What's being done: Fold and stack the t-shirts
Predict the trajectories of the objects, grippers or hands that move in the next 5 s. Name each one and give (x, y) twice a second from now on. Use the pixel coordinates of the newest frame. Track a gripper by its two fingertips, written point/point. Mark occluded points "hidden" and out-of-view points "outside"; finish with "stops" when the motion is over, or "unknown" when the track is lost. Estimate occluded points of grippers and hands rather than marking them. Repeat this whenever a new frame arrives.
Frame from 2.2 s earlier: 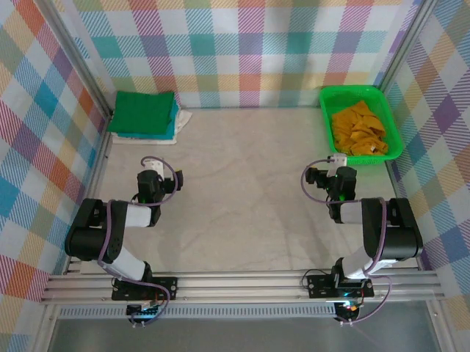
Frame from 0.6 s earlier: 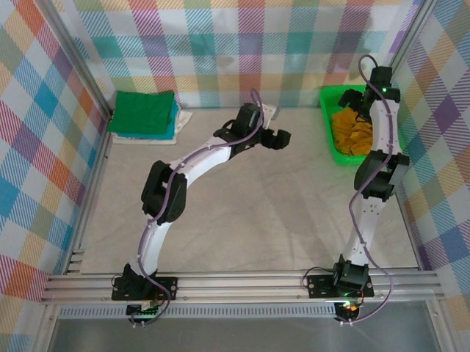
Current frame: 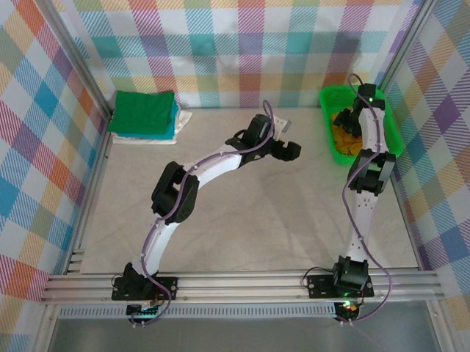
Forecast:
orange printed t-shirt: (358, 131) (347, 112) (336, 93) (303, 91) (256, 148) (241, 183) (239, 186) (235, 190) (233, 194) stops
robot's left gripper: (282, 142)/(299, 149) (275, 138)/(293, 146) (261, 136)/(281, 144) (237, 142)/(258, 149) (221, 148)/(243, 154) (219, 158)/(241, 163) (225, 164)/(246, 168) (209, 164)/(232, 168) (210, 165)/(231, 168) (202, 174)/(222, 175) (206, 190)/(220, 190)
robot's right gripper: (338, 125)/(350, 132) (348, 115)/(348, 115) (355, 54)/(356, 54) (312, 25)/(313, 24) (251, 96)/(251, 96) (250, 144)/(265, 142) (257, 162)/(271, 161) (244, 177)/(246, 177) (250, 166)/(253, 165) (258, 171)/(266, 171) (232, 172)/(239, 171)

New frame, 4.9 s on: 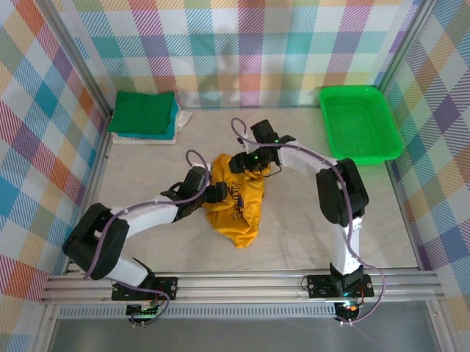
orange printed t-shirt: (234, 194) (232, 193) (246, 178) (241, 188) (228, 198) (230, 199) (228, 191) (230, 176) (240, 174) (243, 182) (244, 187)
robot's left gripper: (204, 186)/(222, 187) (204, 184)/(204, 184) (191, 156)/(192, 156) (176, 162)/(177, 162) (162, 176)/(162, 176) (165, 184)/(166, 184) (160, 174)/(161, 174) (149, 164)/(149, 164) (143, 133)/(144, 133) (171, 123)/(172, 123) (164, 128)/(180, 127)
robot's right gripper: (232, 169)/(243, 167) (246, 161)/(246, 161) (283, 151)/(285, 151) (295, 158)/(296, 158) (285, 167)/(295, 169) (260, 154)/(271, 157) (275, 140)/(275, 140) (310, 132)/(310, 132) (378, 112)/(378, 112) (325, 76)/(325, 76) (284, 83)/(299, 84)

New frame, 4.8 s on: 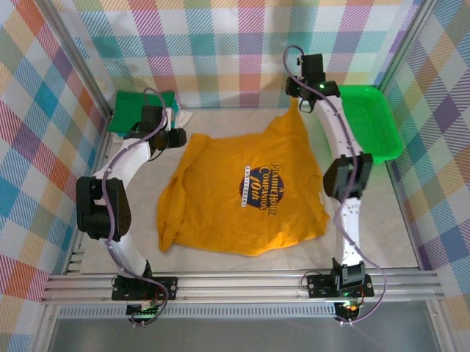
robot's left gripper: (171, 138)/(182, 137) (170, 152)/(188, 151) (195, 132)/(211, 135) (198, 136)/(203, 138) (195, 135)/(204, 137) (198, 142)/(202, 142) (196, 141)/(196, 141) (187, 138)/(193, 139) (188, 139)/(189, 139) (177, 133)/(179, 134) (152, 125)/(163, 126)
robot's right gripper: (291, 85)/(301, 85) (275, 126)/(291, 126) (281, 169)/(296, 171) (282, 168)/(297, 170) (282, 168)/(297, 170) (282, 166)/(297, 168) (282, 166)/(297, 168) (283, 166)/(298, 168) stops

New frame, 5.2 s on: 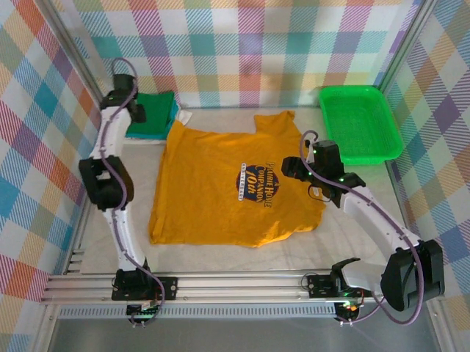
orange printed t-shirt: (238, 183) (238, 183) (238, 183) (240, 182) (244, 181) (247, 180) (250, 180) (250, 180) (250, 180) (251, 180) (253, 181)
robot's left gripper: (126, 118)/(139, 117) (149, 160)/(156, 157) (184, 198)/(187, 197) (208, 190)/(209, 189) (182, 180)/(191, 177) (165, 226)/(179, 220) (172, 235)/(175, 233) (172, 227)/(172, 227) (171, 228)/(171, 228) (167, 224)/(167, 224) (165, 214)/(165, 214)
robot's right gripper: (286, 163)/(303, 166) (299, 175)/(300, 175) (297, 185)/(297, 186) (309, 183)/(309, 183) (311, 169)/(312, 170) (298, 173)/(303, 176) (290, 209)/(296, 211) (297, 240)/(310, 247) (290, 228)/(292, 230) (297, 222)/(297, 222) (294, 199)/(295, 200)

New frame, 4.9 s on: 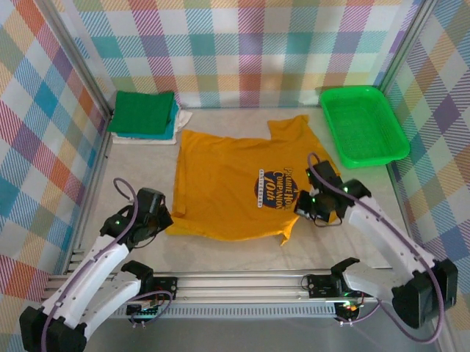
robot's left gripper: (163, 219)/(163, 218) (165, 202)/(165, 202) (164, 205)/(165, 205) (165, 205)/(165, 205) (166, 205)/(166, 205) (166, 204)/(166, 204) (166, 209)/(166, 209) stops
robot's right gripper: (299, 212)/(299, 212) (276, 182)/(288, 184) (294, 202)/(304, 208) (290, 204)/(299, 210) (292, 208)/(298, 213) (301, 207)/(301, 208) (285, 236)/(285, 236) (280, 225)/(293, 227) (289, 246)/(298, 251) (290, 250)/(293, 252) (302, 233)/(302, 233)

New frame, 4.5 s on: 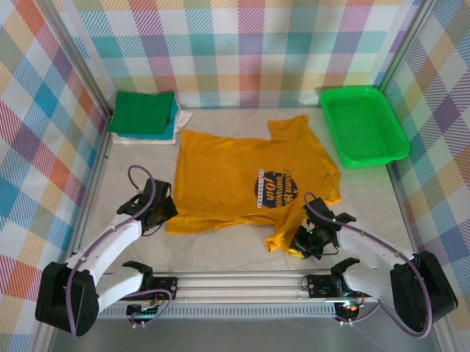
robot's left gripper: (166, 210)/(167, 210) (164, 210)/(164, 210) (161, 217)/(161, 216) (161, 218)/(161, 218) (167, 209)/(167, 209) (168, 197)/(168, 197) (170, 189)/(170, 189) (173, 185)/(173, 185) (162, 183)/(174, 179) (168, 210)/(178, 207) (184, 211)/(196, 209)
robot's right gripper: (290, 250)/(293, 252) (301, 233)/(301, 233) (344, 229)/(344, 229) (354, 230)/(355, 230) (341, 213)/(341, 213) (334, 196)/(334, 196) (332, 190)/(333, 190) (330, 182)/(330, 182) (321, 175)/(329, 184) (307, 216)/(315, 226) (305, 214)/(311, 221)

